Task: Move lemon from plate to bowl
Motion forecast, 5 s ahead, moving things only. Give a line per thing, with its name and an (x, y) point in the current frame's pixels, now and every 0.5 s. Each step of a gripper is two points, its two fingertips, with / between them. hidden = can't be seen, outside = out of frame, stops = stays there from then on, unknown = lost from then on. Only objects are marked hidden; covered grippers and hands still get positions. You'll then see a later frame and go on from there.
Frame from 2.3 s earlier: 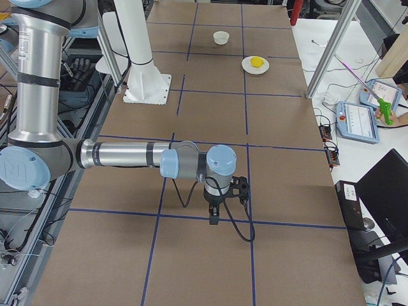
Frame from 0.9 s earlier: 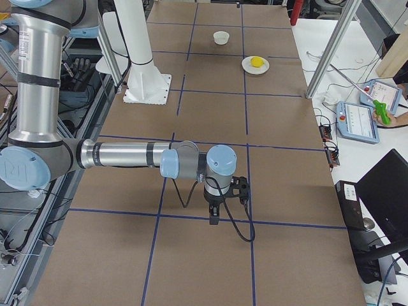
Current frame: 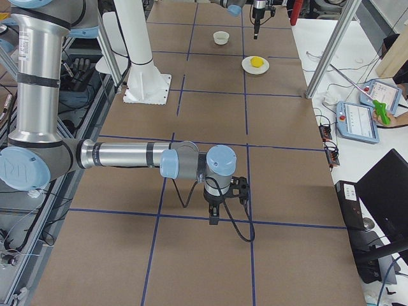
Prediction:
yellow lemon: (257, 62) (257, 62) (257, 62) (257, 62) (257, 62) (258, 57) (254, 49) (240, 36) (231, 30) (227, 33) (222, 36)
right gripper: (256, 39)/(256, 35) (259, 50)/(259, 45) (258, 55)/(258, 51) (258, 61)/(258, 56) (258, 66)/(258, 61) (259, 62)/(259, 57) (254, 54)/(254, 49) (240, 40)/(240, 35) (231, 33)/(231, 29) (226, 35)/(226, 31) (221, 37)/(221, 33)

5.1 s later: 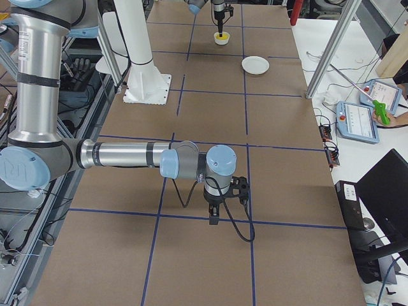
right gripper: (221, 37)/(221, 33) (223, 29)/(223, 26) (224, 25)/(224, 21) outside outside outside outside outside outside outside outside

